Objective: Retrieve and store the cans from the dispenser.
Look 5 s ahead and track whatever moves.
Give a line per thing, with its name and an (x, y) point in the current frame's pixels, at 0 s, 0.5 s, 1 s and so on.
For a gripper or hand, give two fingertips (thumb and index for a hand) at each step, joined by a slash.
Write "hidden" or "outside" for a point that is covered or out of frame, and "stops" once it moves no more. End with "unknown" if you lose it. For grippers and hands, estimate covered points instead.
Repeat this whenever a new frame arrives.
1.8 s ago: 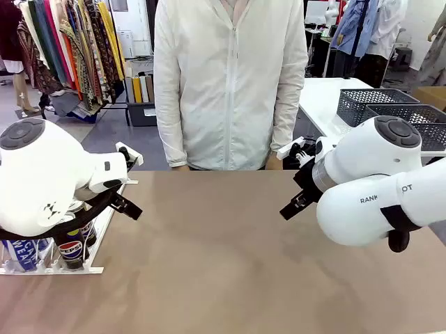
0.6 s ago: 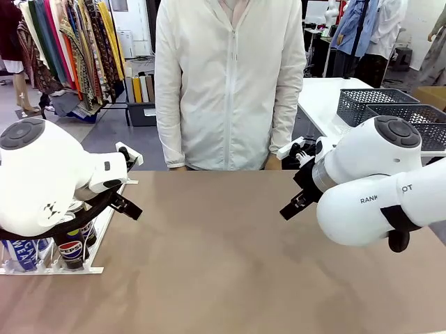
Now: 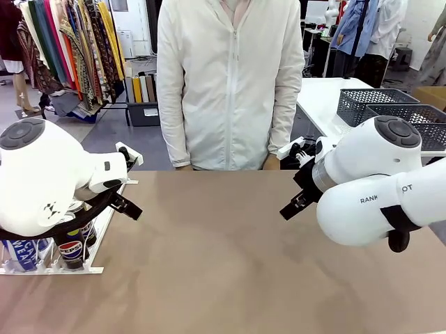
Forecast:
dark gray plastic basket: (408, 127) (408, 127) (408, 127) (408, 127) (406, 127) (384, 158) (361, 188) (343, 212) stops
hand on the left: (194, 182)/(188, 191) (231, 178)/(227, 187) (269, 174)/(266, 183) (367, 130)/(367, 140) (388, 111)/(399, 127) (355, 127)/(359, 146) (321, 142)/(319, 166) (286, 157)/(278, 181) (244, 165)/(237, 183) (202, 174)/(196, 186) (185, 178)/(179, 187)
hand on the right: (263, 171)/(268, 180) (279, 168)/(284, 174) (295, 166)/(301, 168) (362, 101)/(358, 113) (352, 104)/(360, 111) (349, 127)/(358, 130) (347, 149)/(356, 149) (339, 167)/(349, 165) (310, 168)/(318, 171) (281, 168)/(287, 176) (268, 169)/(273, 179)
robot's left gripper: (139, 219)/(116, 204) (153, 214)/(129, 212) (18, 106)/(15, 137) outside outside outside (38, 176)/(1, 181) (71, 203)/(34, 195) (67, 201)/(30, 196) (80, 219)/(41, 218) (86, 231)/(48, 233)
robot's right gripper: (312, 209)/(289, 225) (300, 212)/(277, 209) (407, 162)/(404, 133) outside outside outside stops

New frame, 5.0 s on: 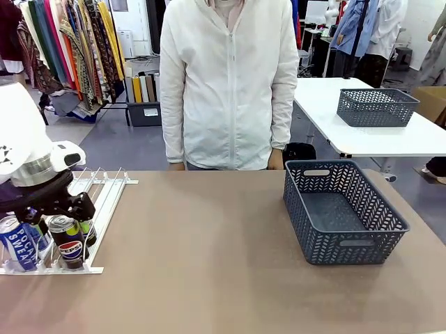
black Pepsi can: (69, 241) (69, 241) (69, 241) (58, 224) (39, 189) (57, 175) (115, 178) (181, 186) (201, 206) (216, 222) (217, 222)
black Pepsi can: (79, 222) (79, 222) (79, 222) (77, 225) (72, 235) (68, 241) stops
hand on the left: (185, 178)/(179, 187) (185, 183)/(180, 192) (188, 183)/(182, 192) (196, 183)/(190, 192) (205, 182)/(199, 191) (206, 181)/(200, 190) (207, 181)/(201, 190) (208, 181)/(202, 190) (207, 181)/(201, 190) (208, 179)/(201, 188) (214, 172)/(209, 181)
hand on the right: (268, 169)/(273, 179) (270, 173)/(275, 182) (269, 170)/(274, 180) (273, 169)/(278, 179) (280, 169)/(285, 180) (284, 169)/(288, 179) stops
robot's left gripper: (86, 231)/(48, 233) (88, 236)/(53, 238) (83, 237)/(58, 238) (79, 229)/(54, 230) (48, 175)/(19, 176) (47, 167)/(18, 169) (59, 167)/(31, 170) (197, 181)/(174, 179) (229, 221)/(209, 215) (228, 222)/(208, 216) (234, 217)/(206, 208)

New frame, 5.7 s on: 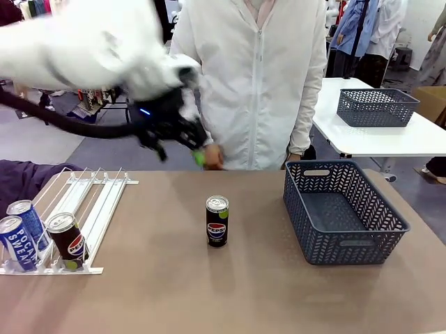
black Pepsi can: (217, 221) (217, 221) (251, 200) (322, 162) (339, 183) (342, 187) stops
hand on the left: (222, 162)/(220, 170) (229, 192)/(219, 203) (260, 184)/(256, 200) (316, 136)/(332, 158) (331, 160)/(343, 175) (257, 135)/(255, 152) (185, 177)/(180, 186) (183, 183)/(178, 192) (187, 185)/(181, 194) (191, 184)/(185, 193) (201, 183)/(196, 192)
hand on the right: (284, 168)/(288, 179) (287, 166)/(291, 176) (291, 164)/(295, 173) (298, 162)/(302, 172) (308, 164)/(312, 174) (295, 170)/(300, 180) (266, 171)/(271, 181) (269, 173)/(274, 182) (272, 174)/(277, 183) (276, 173)/(280, 182) (283, 173)/(288, 182)
robot's left gripper: (196, 161)/(164, 160) (19, 119)/(10, 150) outside outside outside (15, 172)/outside (70, 202)/(35, 202) (75, 199)/(38, 202) (75, 225)/(38, 225) (82, 237)/(47, 237) (84, 235)/(52, 235)

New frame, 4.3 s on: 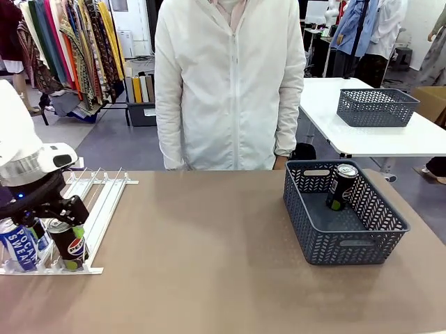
black Pepsi can: (68, 241) (68, 241) (68, 241) (64, 233) (43, 190) (88, 186) (149, 192) (209, 198) (222, 214) (223, 222) (223, 223)
hand on the left: (187, 184)/(181, 193) (197, 183)/(192, 192) (208, 182)/(202, 191) (216, 181)/(211, 190) (217, 180)/(212, 189) (216, 180)/(211, 189) (215, 180)/(209, 189) (213, 180)/(207, 189) stops
hand on the right: (272, 173)/(277, 182) (280, 173)/(285, 182) (288, 173)/(292, 182) (294, 171)/(298, 181) (293, 162)/(298, 172) (294, 163)/(298, 173) (294, 166)/(299, 176) (295, 169)/(299, 180) stops
robot's left gripper: (80, 236)/(44, 236) (84, 235)/(49, 235) (81, 237)/(57, 236) (79, 234)/(56, 233) (55, 182)/(29, 180) (53, 180)/(26, 179) (65, 180)/(39, 179) (218, 189)/(195, 183) (235, 218)/(216, 207) (236, 225)/(217, 215) (237, 223)/(216, 212)

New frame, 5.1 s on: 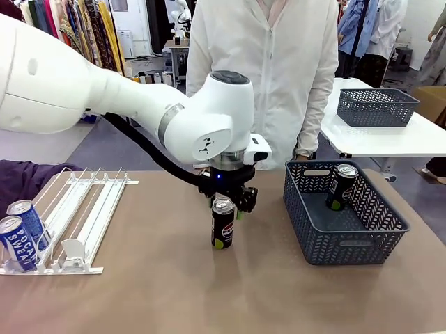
black Pepsi can: (223, 223) (223, 223) (223, 223) (260, 201) (309, 173) (308, 180) (307, 185) stops
hand on the left: (211, 180)/(206, 189) (223, 193)/(213, 202) (234, 207)/(219, 216) (269, 184)/(265, 197) (301, 147)/(311, 165) (256, 153)/(259, 166) (218, 159)/(215, 168) (205, 169)/(201, 178) (192, 179)/(187, 188) (218, 163)/(215, 173) (272, 157)/(268, 174)
hand on the right: (295, 170)/(299, 180) (295, 167)/(299, 178) (295, 165)/(299, 176) (295, 163)/(299, 173) (294, 162)/(298, 172) (284, 164)/(288, 174) (276, 166)/(281, 175) (274, 167)/(279, 175) (273, 167)/(278, 175) (286, 160)/(293, 165) (328, 160)/(341, 166)
robot's left gripper: (239, 218)/(215, 207) (218, 163)/(182, 155) (64, 153)/(36, 170) outside outside outside outside outside outside (9, 200)/outside (26, 221)/outside

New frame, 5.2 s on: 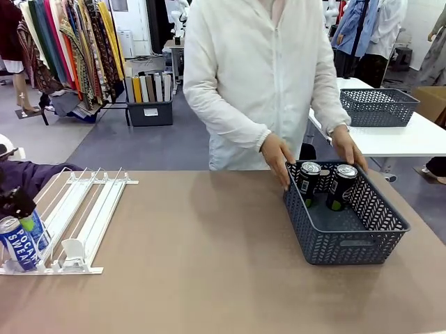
dark gray plastic basket: (343, 212) (349, 194) (393, 155) (400, 130) (404, 128) stops
black Pepsi can: (342, 187) (344, 172) (373, 139) (371, 122) (380, 121) stops
black Pepsi can: (307, 185) (313, 171) (359, 146) (376, 131) (386, 129) stops
blue Pocari Sweat can: (19, 244) (19, 244) (19, 244) (17, 244) (14, 230) (1, 200) (1, 170) (4, 177) (162, 222) (226, 241) (235, 239)
blue Pocari Sweat can: (30, 225) (30, 225) (30, 225) (30, 225) (32, 225) (16, 244) stops
hand on the left: (293, 161)/(289, 184) (297, 149)/(300, 172) (354, 137)/(364, 150) (384, 125)/(394, 133) (377, 123)/(379, 136) (278, 164)/(275, 173) (205, 176)/(199, 186) (187, 182)/(180, 191) (181, 180)/(175, 189) (228, 172)/(224, 182) (304, 148)/(299, 161)
hand on the right: (351, 162)/(366, 170) (348, 151)/(361, 155) (359, 123)/(369, 121) (354, 109)/(361, 107) (362, 104)/(358, 113) (303, 154)/(307, 161) (276, 167)/(282, 174) (267, 169)/(273, 177) (272, 167)/(278, 172) (279, 145)/(285, 150) (300, 123)/(307, 126)
robot's left gripper: (29, 229)/outside (31, 241)/outside (29, 245)/outside (27, 245)/(2, 247) (26, 239)/(1, 241) outside outside outside (185, 223)/(163, 216) (248, 252)/(228, 243) (250, 246)/(229, 237)

